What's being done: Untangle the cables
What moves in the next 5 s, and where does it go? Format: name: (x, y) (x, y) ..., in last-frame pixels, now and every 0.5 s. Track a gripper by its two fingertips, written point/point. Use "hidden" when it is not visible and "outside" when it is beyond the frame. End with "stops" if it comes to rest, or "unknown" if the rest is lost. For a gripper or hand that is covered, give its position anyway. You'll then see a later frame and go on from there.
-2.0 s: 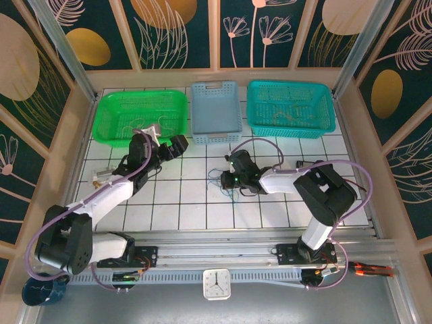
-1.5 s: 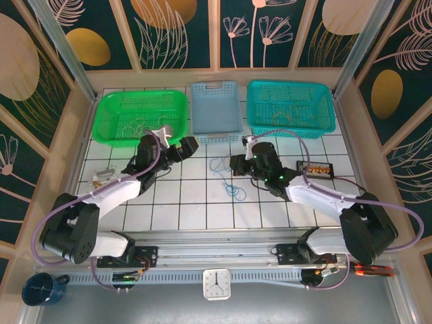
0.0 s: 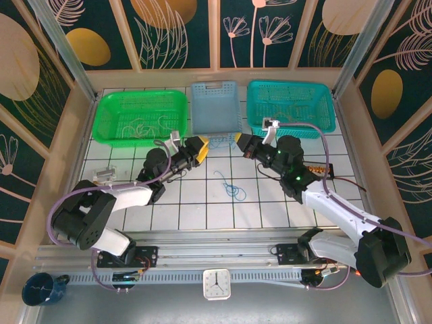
thin blue cable: (221, 143) (221, 142) (226, 142) (214, 105) (216, 74) (217, 70) (215, 94) (207, 111) (201, 113) stops
robot's left gripper: (207, 148)/(208, 140) (211, 144)/(211, 139) (208, 137)/(208, 137) (194, 87)/(194, 87) (205, 58)/(205, 58) (212, 41)/(212, 41) (214, 59)/(214, 59) (204, 71)/(222, 66) (210, 70)/(231, 66) (210, 63)/(234, 62) (193, 56)/(219, 55)
robot's right gripper: (237, 135)/(237, 135) (236, 134)/(236, 134) (251, 133)/(251, 133) (254, 147)/(254, 148) (248, 146)/(254, 150) (250, 150)/(257, 154) (251, 157)/(259, 160) (250, 160)/(258, 163) (233, 171)/(244, 170) (218, 174)/(229, 169) (212, 172)/(223, 166)

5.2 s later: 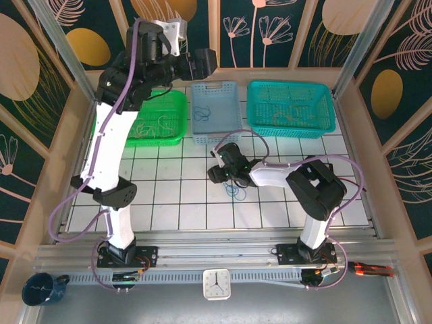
thin blue cable: (233, 189) (233, 189) (233, 189) (230, 189) (225, 188) (221, 170) (216, 173) (217, 169) (215, 167) stops
robot's left gripper: (186, 59)/(213, 57) (159, 113)/(184, 112) (155, 147)/(176, 144) (162, 159)/(180, 154) (165, 163)/(183, 159) (172, 164)/(189, 162) (178, 167)/(194, 166) (189, 170)/(199, 171) (200, 172)/(205, 172) (205, 171)/(209, 171) (208, 170)/(212, 171)
robot's right gripper: (212, 173)/(222, 168) (210, 166)/(222, 160) (210, 176)/(221, 168) (215, 177)/(220, 173) (215, 153)/(215, 153) (208, 136)/(208, 136) (205, 130)/(205, 129) (205, 127)/(205, 127) (204, 126)/(204, 126) (202, 125)/(202, 125) (200, 126)/(200, 126)

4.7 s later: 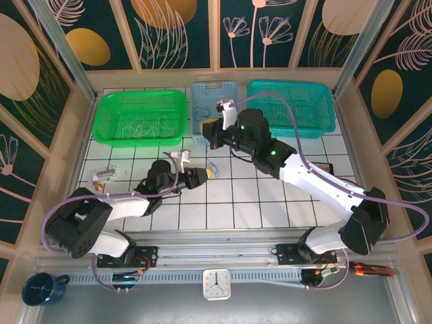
thin blue cable: (213, 167) (212, 168) (211, 167) (217, 162) (229, 152) (233, 150) (228, 141) (222, 116) (220, 118) stops
robot's left gripper: (206, 171)/(210, 172) (209, 170)/(212, 171) (210, 171)/(212, 171) (210, 172)/(210, 172) (201, 180)/(201, 180) (193, 179)/(193, 179) (209, 137)/(209, 137) (213, 97)/(213, 97) (206, 98)/(213, 98) (187, 104)/(208, 103) (143, 134)/(167, 132)
robot's right gripper: (201, 125)/(201, 125) (199, 126)/(199, 126) (199, 126)/(199, 125) (228, 109)/(228, 109) (282, 93)/(282, 93) (299, 89)/(300, 89) (255, 87)/(255, 87) (236, 83)/(236, 83) (220, 89)/(233, 94) (238, 97)/(255, 100) (273, 129)/(297, 134)

